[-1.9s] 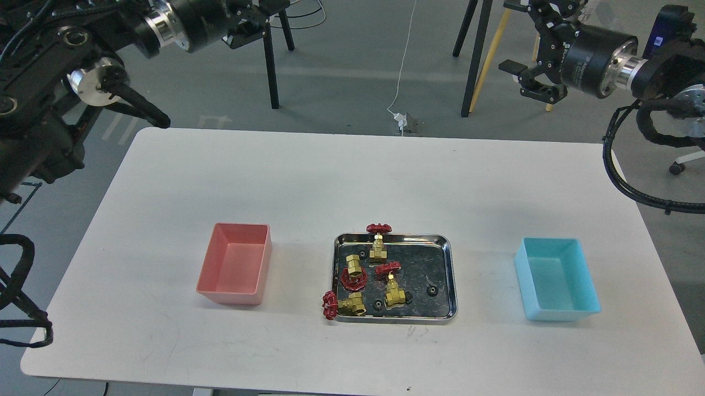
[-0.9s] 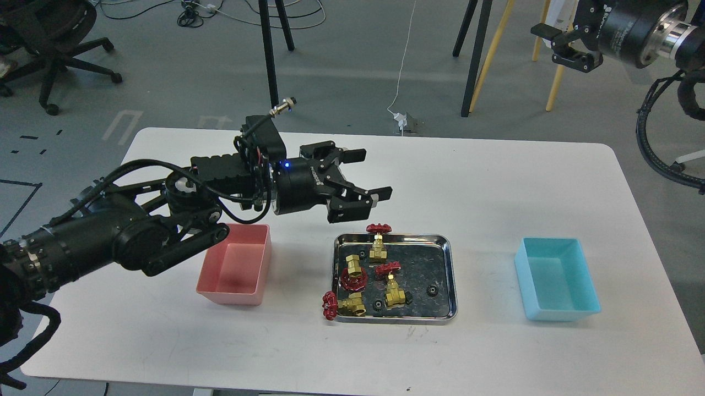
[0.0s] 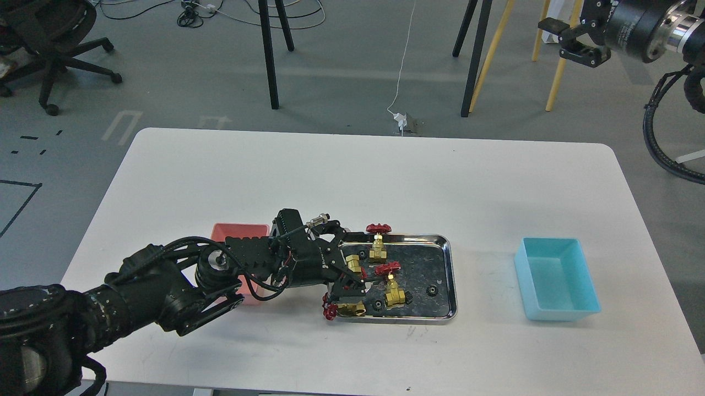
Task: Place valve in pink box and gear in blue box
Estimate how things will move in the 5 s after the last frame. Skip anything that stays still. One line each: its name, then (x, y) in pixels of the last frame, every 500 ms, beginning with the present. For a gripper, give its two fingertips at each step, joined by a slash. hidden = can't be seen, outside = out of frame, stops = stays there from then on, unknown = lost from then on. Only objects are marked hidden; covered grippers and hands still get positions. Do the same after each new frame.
robot's left gripper: (379, 270)/(361, 230) (372, 254)/(354, 228) (372, 276)/(353, 244) (375, 273)/(355, 242) (361, 284)/(342, 254) (347, 293)/(328, 263) (359, 266)/(340, 235) (357, 261)/(338, 231) (353, 256)/(339, 236) (353, 254)/(343, 239) (351, 248)/(348, 243)

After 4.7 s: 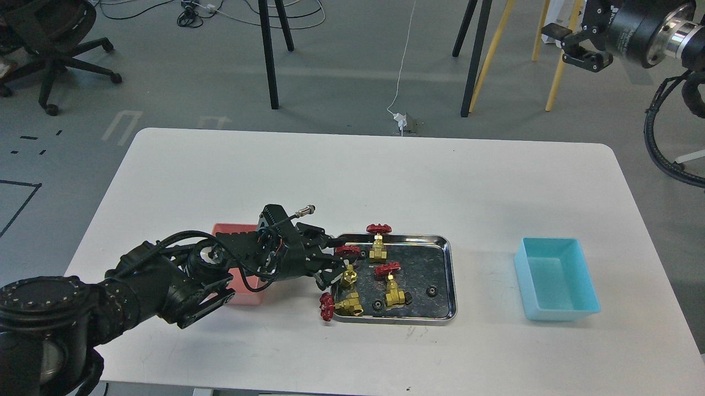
brass valve with red handwheel: (348, 265) (354, 266) (346, 246) (264, 220) (248, 239) (246, 259) stops
robot's left gripper: (353, 252)/(345, 241) (350, 244)/(348, 242) (338, 227)/(336, 225) (265, 197)/(263, 195) (237, 227)/(222, 218) (238, 209)/(209, 201) outside/(65, 9) outside outside outside outside
robot's right gripper: outside/(548, 21) outside/(548, 21) outside/(549, 24) outside/(527, 22) outside/(505, 24) outside/(497, 16) (383, 148)/(418, 151) (421, 283)/(442, 248) (415, 307)/(432, 272) (421, 307)/(437, 276) (426, 295)/(432, 283)

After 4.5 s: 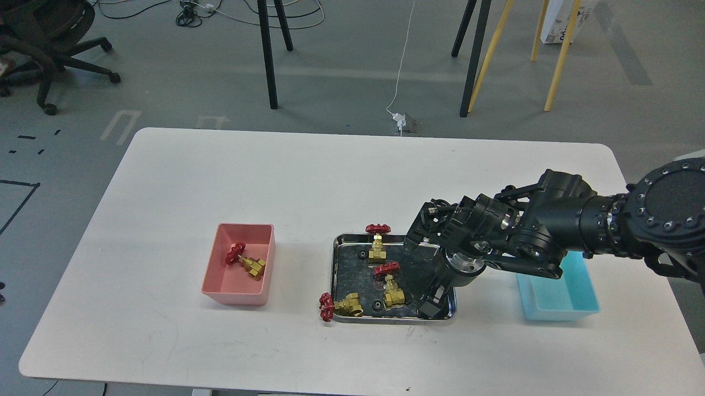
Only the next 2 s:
small black gear: hidden hidden (416, 285) (480, 264) (565, 282)
robot's right gripper: (422, 306)/(438, 276) (427, 294)/(432, 284) (419, 274)/(421, 271) (507, 224)/(511, 222) (562, 273)/(591, 258)

